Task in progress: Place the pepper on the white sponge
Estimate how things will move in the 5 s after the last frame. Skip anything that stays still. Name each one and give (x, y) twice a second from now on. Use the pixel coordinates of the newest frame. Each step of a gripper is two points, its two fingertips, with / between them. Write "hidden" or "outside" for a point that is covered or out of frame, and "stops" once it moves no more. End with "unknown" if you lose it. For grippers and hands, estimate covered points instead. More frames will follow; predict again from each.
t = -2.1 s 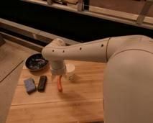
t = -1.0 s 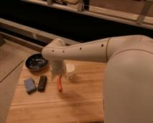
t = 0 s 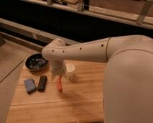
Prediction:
red chili pepper: (59, 84) (59, 84) (59, 84) (59, 84) (59, 84) (59, 84) (59, 84) (57, 84) (57, 79) (57, 71) (56, 65)
robot's right gripper: (54, 81)/(68, 80) (54, 75)/(68, 75) (53, 74)/(67, 76) (54, 78)/(68, 79) (54, 80)/(67, 80) (52, 81)/(65, 80) (54, 82)/(62, 81) (57, 82)/(58, 82) (59, 75)/(60, 75) (62, 65)/(63, 65) (54, 62)/(55, 62)

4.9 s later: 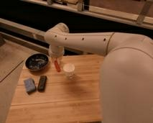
red chili pepper: (57, 65) (52, 65) (48, 64) (44, 64) (27, 70) (26, 75) (28, 80) (27, 80) (26, 81) (27, 83) (29, 85)
robot's right gripper: (56, 62)/(57, 62) (49, 60)/(50, 60) (41, 62)/(42, 61) (41, 62)/(42, 61) (20, 69)/(21, 69) (21, 74)/(22, 73) (23, 78)/(23, 77) (22, 79)/(23, 78) (22, 80)/(23, 79) (22, 82)/(23, 81) (25, 84)/(26, 83)

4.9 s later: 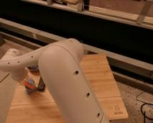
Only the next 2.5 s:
robot's right gripper: (25, 84)/(26, 83) (24, 86)/(27, 83) (19, 89)/(30, 79) (19, 90)/(33, 78) (19, 90)/(34, 77) (17, 86)/(32, 73)

